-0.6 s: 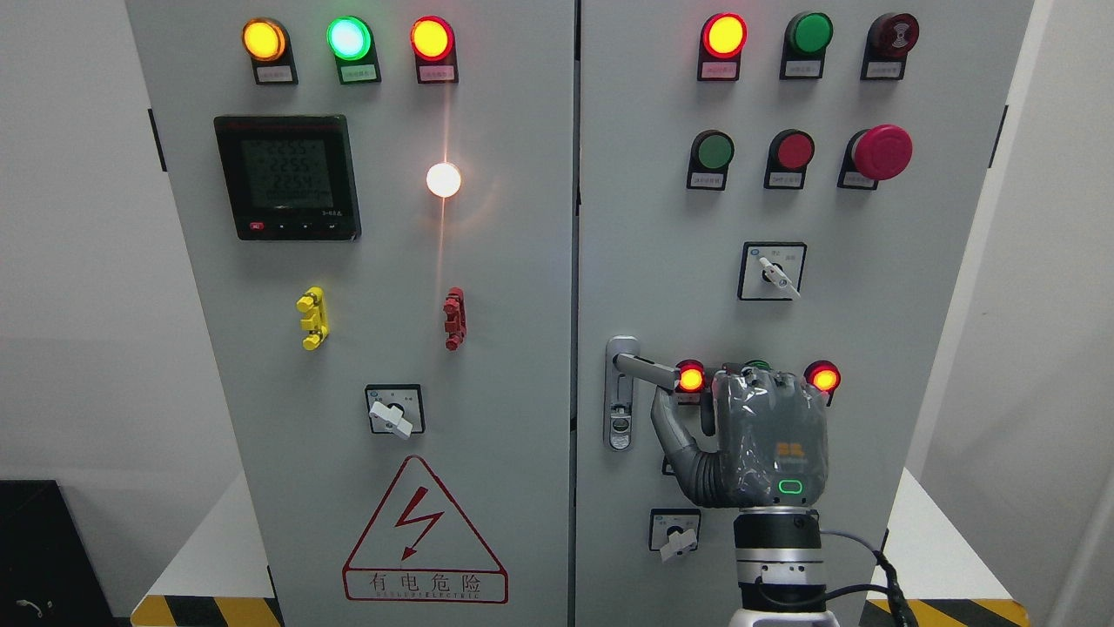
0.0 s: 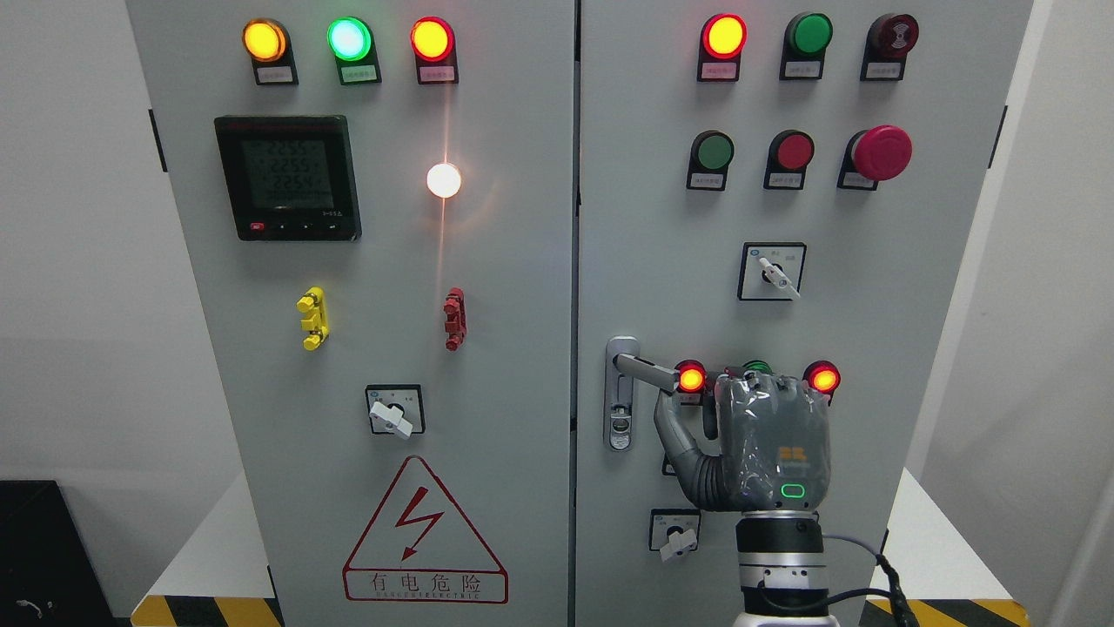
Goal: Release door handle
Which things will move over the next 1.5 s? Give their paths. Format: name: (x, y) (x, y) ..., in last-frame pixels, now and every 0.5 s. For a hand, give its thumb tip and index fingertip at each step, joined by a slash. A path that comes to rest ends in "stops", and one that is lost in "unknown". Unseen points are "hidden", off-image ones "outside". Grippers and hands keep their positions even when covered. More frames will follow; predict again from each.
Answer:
grey five-fingered robot hand: (665, 392)/(710, 387) (671, 408)/(714, 404) (682, 448)/(722, 446) (713, 492)/(738, 444)

